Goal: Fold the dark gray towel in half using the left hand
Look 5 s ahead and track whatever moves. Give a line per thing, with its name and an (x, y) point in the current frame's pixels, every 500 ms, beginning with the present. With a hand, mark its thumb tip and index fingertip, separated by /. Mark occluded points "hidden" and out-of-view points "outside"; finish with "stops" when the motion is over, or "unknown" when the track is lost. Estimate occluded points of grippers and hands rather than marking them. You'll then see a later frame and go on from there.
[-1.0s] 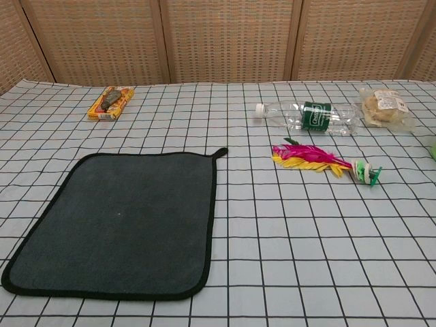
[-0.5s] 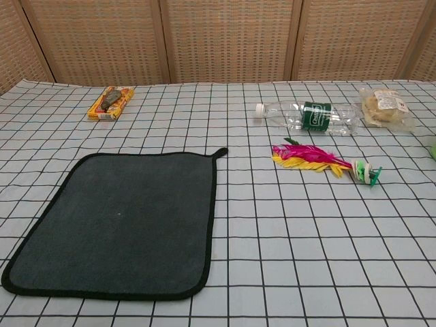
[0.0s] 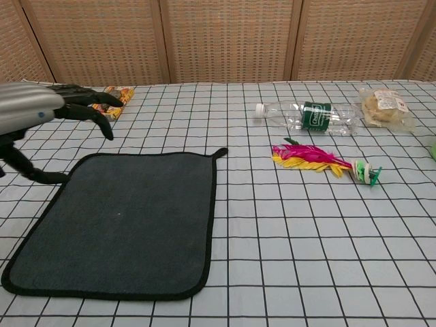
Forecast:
dark gray and yellow towel: (123, 223) (123, 223) (123, 223) (123, 223) (122, 223) (121, 224) (110, 223) (92, 222) (76, 221) (69, 222) (69, 222)
five-fingered robot hand: (68, 178)/(111, 139) (147, 197)/(177, 181) (184, 211)/(209, 202) (191, 216)/(213, 208) (193, 216)/(208, 210) (188, 214)/(197, 207) (162, 205)/(177, 191) (110, 200)/(134, 178) (57, 210)/(77, 193) (35, 216)/(49, 204) (21, 210)/(47, 148)

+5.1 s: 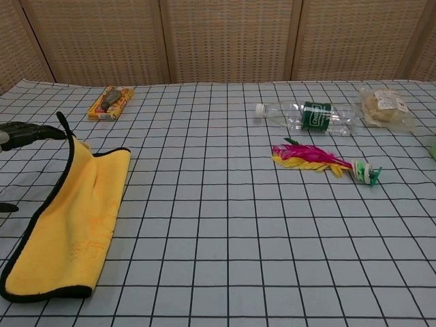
five-fingered robot hand: (18, 208)/(46, 136) (4, 183)/(20, 109) (57, 164)/(78, 132) (97, 158)/(113, 143) (87, 162)/(98, 152) (86, 167)/(94, 157) (87, 164)/(91, 157) (99, 153)/(100, 147) (109, 153)/(111, 147) (117, 155)/(124, 143) (118, 150)/(134, 121)

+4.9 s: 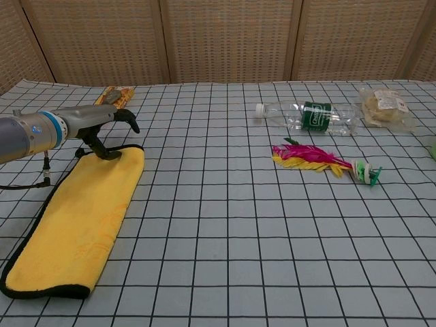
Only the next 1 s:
five-fingered robot hand: (121, 154)/(138, 132) (103, 135)/(114, 76) (8, 102)/(14, 22)

